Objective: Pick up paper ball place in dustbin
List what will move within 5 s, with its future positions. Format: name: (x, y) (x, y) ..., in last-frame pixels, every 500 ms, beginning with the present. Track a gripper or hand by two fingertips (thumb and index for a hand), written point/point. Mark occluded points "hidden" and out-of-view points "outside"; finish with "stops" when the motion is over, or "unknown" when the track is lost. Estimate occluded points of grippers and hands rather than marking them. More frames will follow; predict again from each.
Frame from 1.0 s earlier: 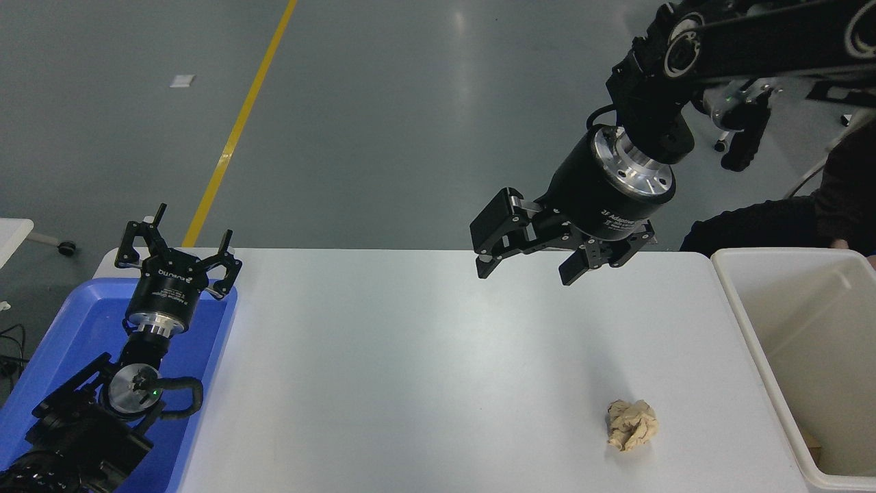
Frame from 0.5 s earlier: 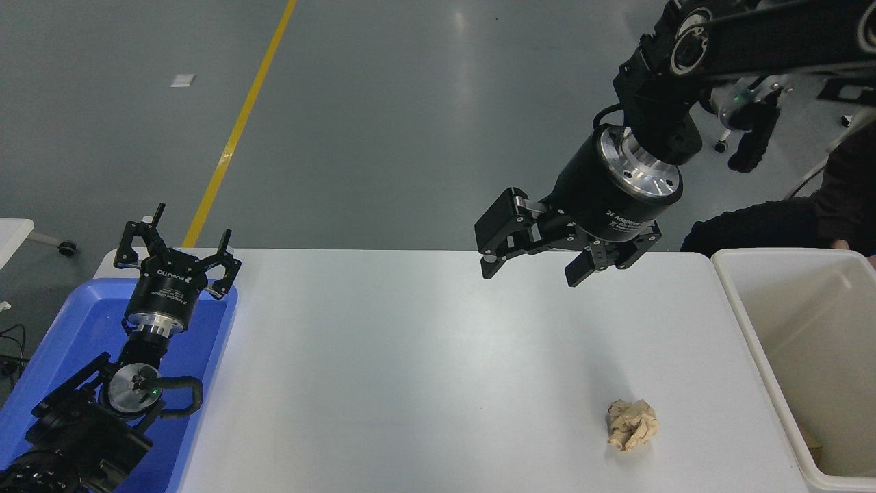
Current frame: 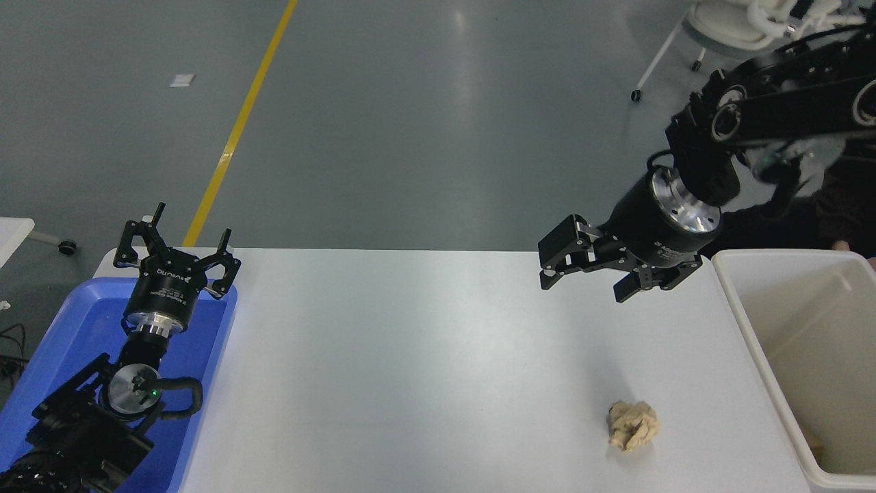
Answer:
crumpled brown paper ball: (631, 425) (631, 425) (631, 425) (631, 425) (622, 428) (639, 386) (675, 309) (713, 267) (842, 246) hidden (854, 326)
robot's right gripper: (548, 280)/(616, 291) (605, 347)/(663, 357) (615, 388)/(669, 394) (609, 407)/(662, 412) (619, 416)/(626, 416) (631, 390)/(631, 390) (675, 294)/(675, 294) (709, 246)/(709, 246) (855, 233)/(855, 233) outside (870, 319)/(870, 319)

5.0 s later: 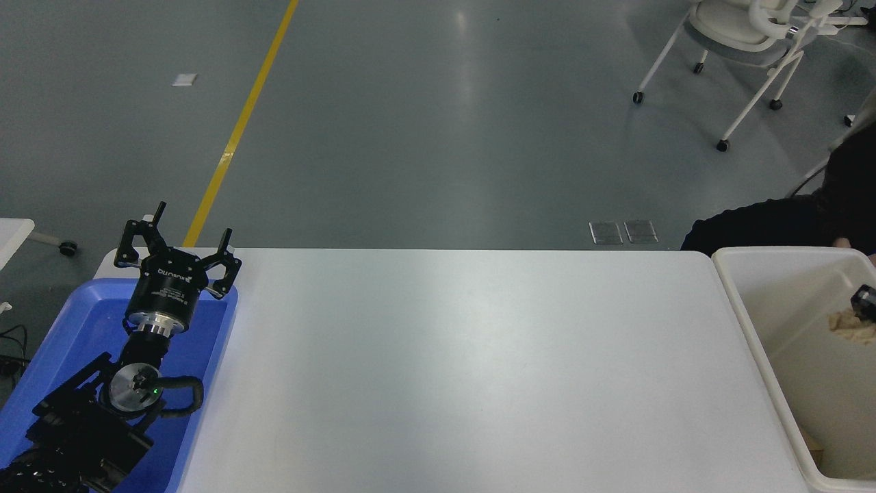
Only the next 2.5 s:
crumpled brown paper ball: (854, 326) (813, 361) hidden hidden hidden (843, 205)
human hand on the left: outside outside outside outside (819, 456)/(803, 449) (812, 193)/(783, 186)
robot's right gripper: (868, 321)/(868, 321) (814, 335)/(861, 377) (814, 322)/(857, 367) (788, 283)/(834, 321) (657, 254)/(714, 269) (506, 298)/(577, 295)

